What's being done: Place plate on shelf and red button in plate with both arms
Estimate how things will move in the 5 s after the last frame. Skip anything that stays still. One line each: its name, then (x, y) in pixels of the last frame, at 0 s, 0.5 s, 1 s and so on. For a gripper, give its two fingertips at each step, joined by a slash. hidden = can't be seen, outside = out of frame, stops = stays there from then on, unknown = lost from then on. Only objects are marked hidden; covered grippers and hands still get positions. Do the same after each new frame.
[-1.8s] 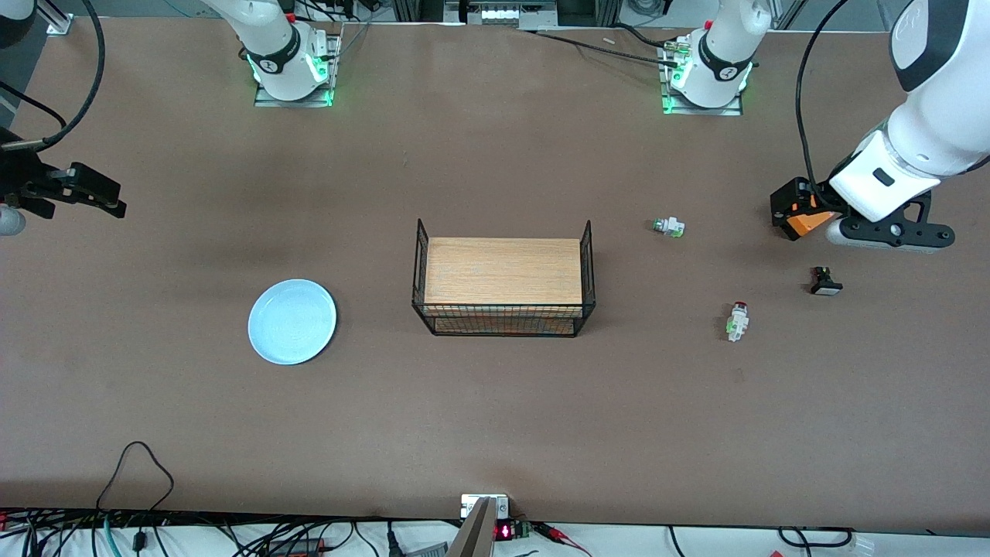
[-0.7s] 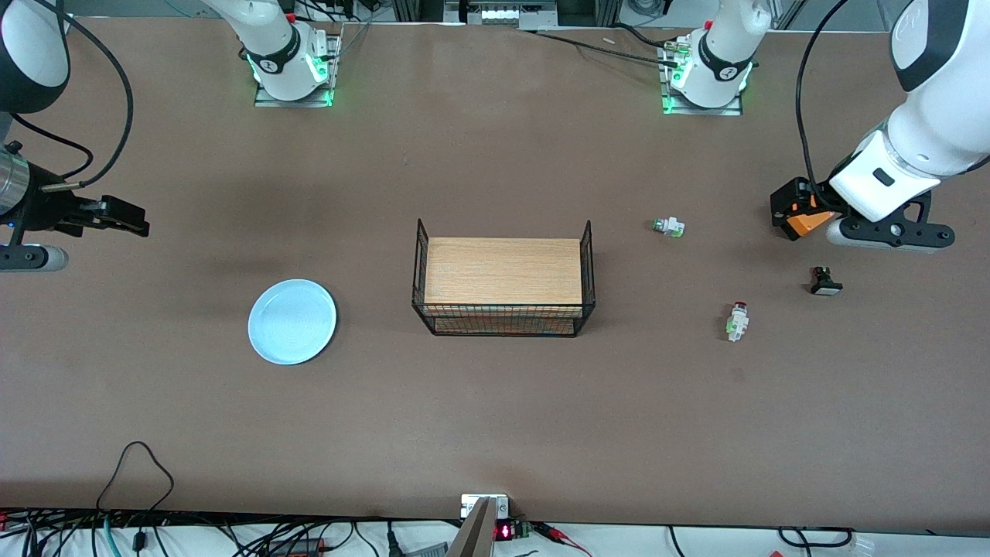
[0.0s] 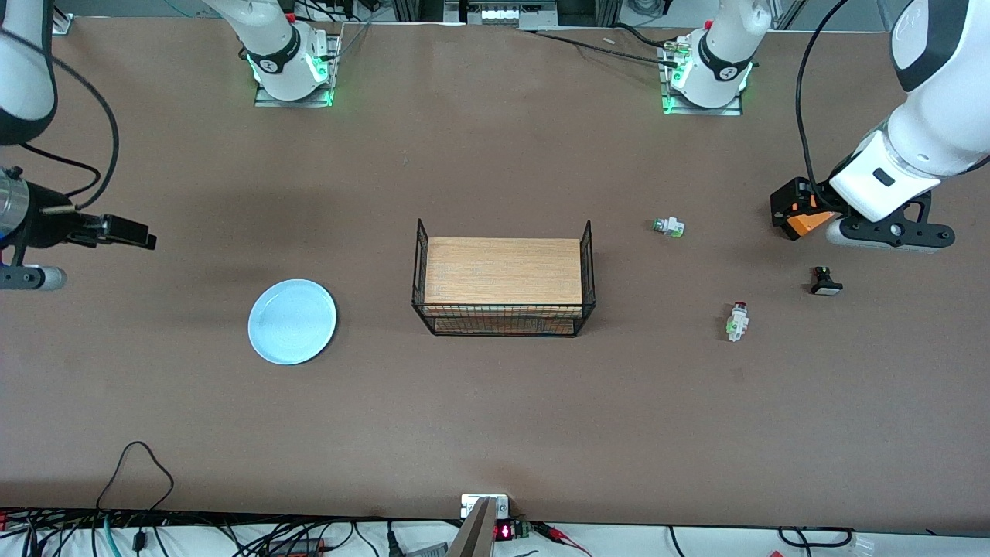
robot's right gripper: (98, 242)/(152, 244) (133, 261)/(179, 271) (179, 260)/(220, 281) (173, 277)/(214, 295) (186, 308)/(226, 320) (212, 334)/(250, 343) (224, 347)/(263, 352) (253, 350)/(292, 350) (230, 346)/(268, 344) (236, 347)/(271, 344) (245, 343)/(268, 341)

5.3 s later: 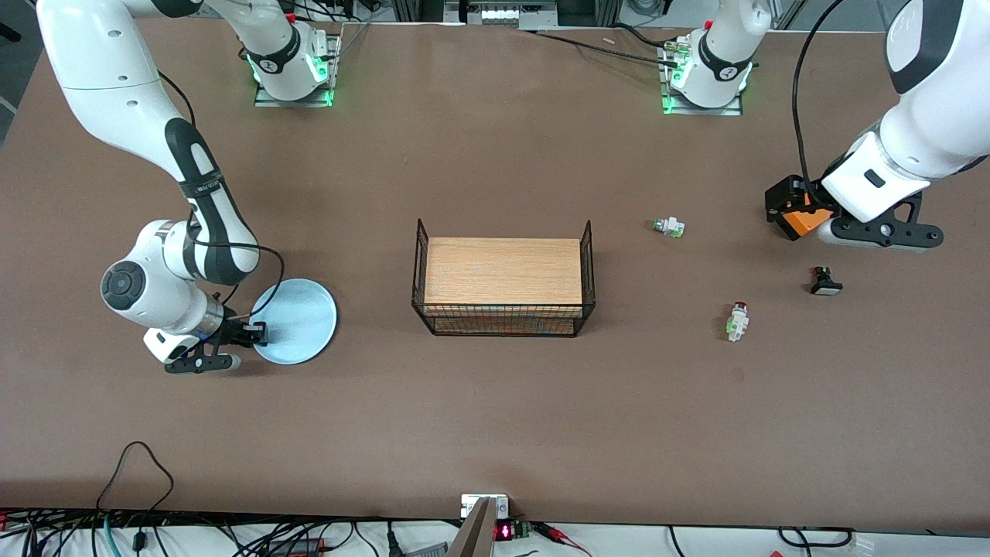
light blue plate: (294, 322) (291, 323) (292, 332) (291, 333) (291, 335) (291, 337) (289, 332) (273, 313) (262, 285) (271, 250) (304, 230)
robot's right gripper: (247, 343)/(262, 342) (245, 339)/(257, 338) (248, 335)/(251, 335) (249, 334)/(250, 334) (248, 335)/(249, 335) (243, 339)/(244, 339) (241, 334)/(243, 334) (220, 316)/(221, 316) (201, 279)/(202, 279) (216, 237)/(217, 237) (242, 205)/(243, 205)

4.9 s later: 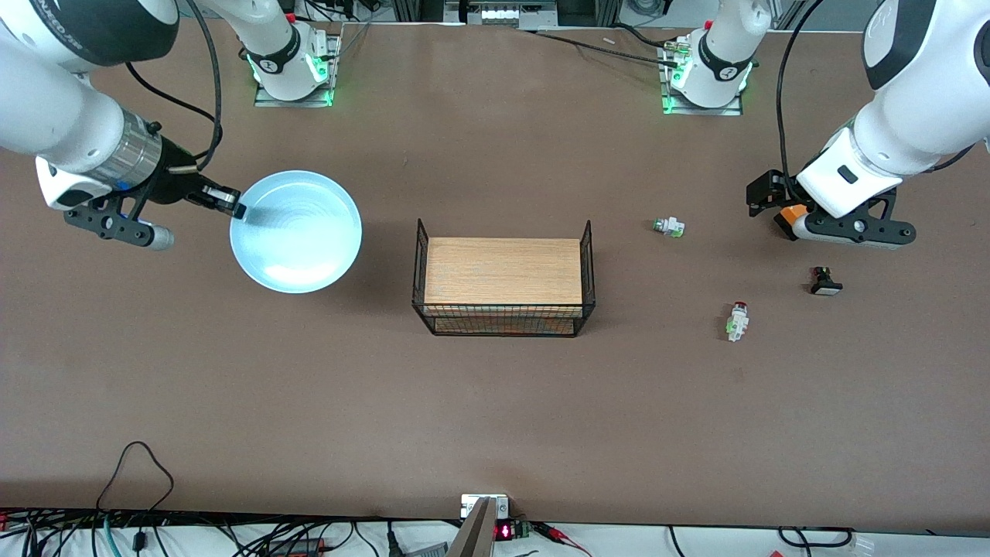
light blue plate: (295, 232) (337, 221) (379, 208) (414, 199) (433, 200) (445, 205) (466, 209) (478, 219) (489, 229) (495, 239) (496, 250)
robot's right gripper: (239, 212)/(240, 212) (275, 189)/(277, 190) (333, 181)/(334, 181) (364, 172)/(365, 173) (386, 173)/(387, 174) (398, 179)/(399, 179) (421, 182)/(422, 183) (439, 196)/(440, 196) (446, 204)/(447, 205) (452, 215)/(453, 216) (454, 225)/(455, 226)

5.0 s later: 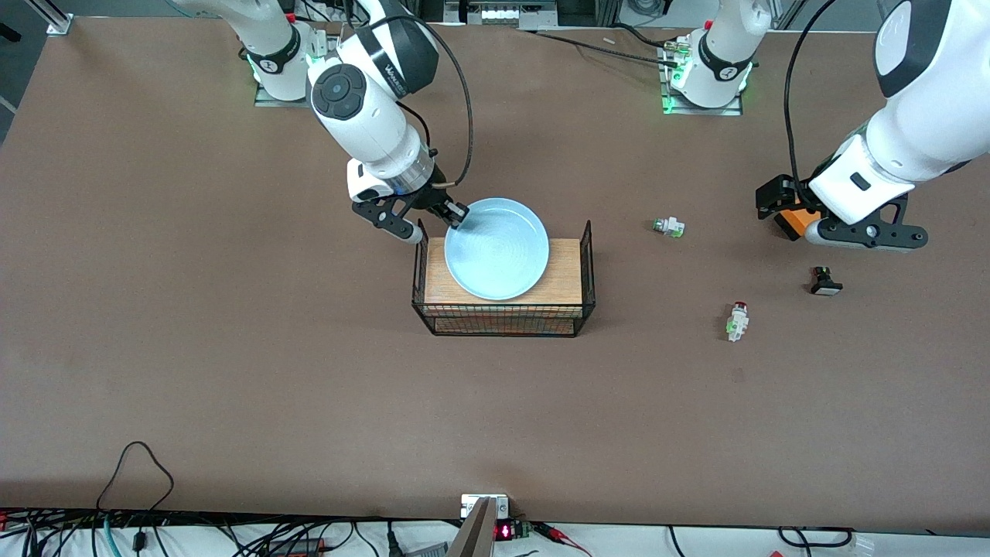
robot's left gripper: (761, 214)/(819, 219) (761, 214)/(819, 219) (761, 214)/(819, 219) (761, 214)/(819, 219) (761, 214)/(819, 219) (761, 214)/(819, 219) (762, 214)/(819, 220) (762, 212)/(819, 218) (751, 215)/(805, 220) (744, 262)/(792, 263) (734, 301)/(778, 305)
robot's right gripper: (454, 225)/(455, 225) (454, 234)/(455, 235) (455, 239)/(456, 240) (455, 239)/(456, 240) (455, 240)/(458, 241) (451, 238)/(462, 244) (443, 230)/(479, 246) (412, 215)/(453, 236) (315, 207)/(369, 225) (234, 226)/(299, 226) (110, 225)/(181, 222)

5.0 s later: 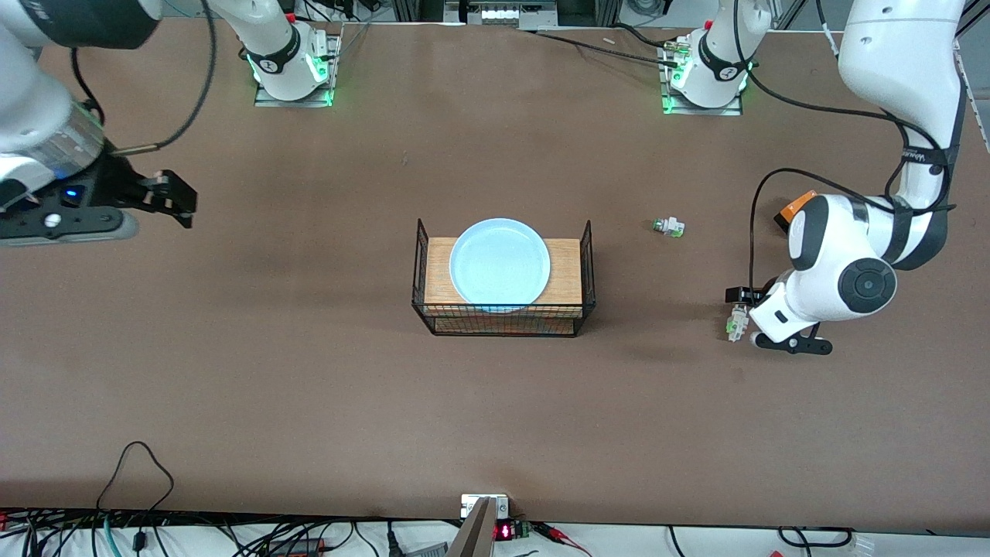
red button with white body: (738, 322) (738, 322) (738, 322) (731, 312) (724, 301) hidden hidden hidden (480, 255) stops
robot's left gripper: (733, 300)/(778, 304) (720, 311)/(761, 318) (727, 314)/(746, 317) (731, 318)/(746, 321) (729, 307)/(746, 312) (656, 246)/(675, 248) (535, 213)/(553, 214) (483, 237)/(500, 237) (473, 251)/(509, 251) (518, 238)/(568, 237) (613, 216)/(670, 225)
robot's right gripper: (115, 227)/(186, 223) (90, 204)/(158, 205) (86, 216)/(152, 218) (119, 228)/(179, 227) (93, 205)/(151, 206) (77, 197)/(136, 197) (72, 200)/(132, 199) (65, 213)/(127, 213) (68, 214)/(129, 214) (68, 215)/(129, 215) (75, 201)/(135, 200)

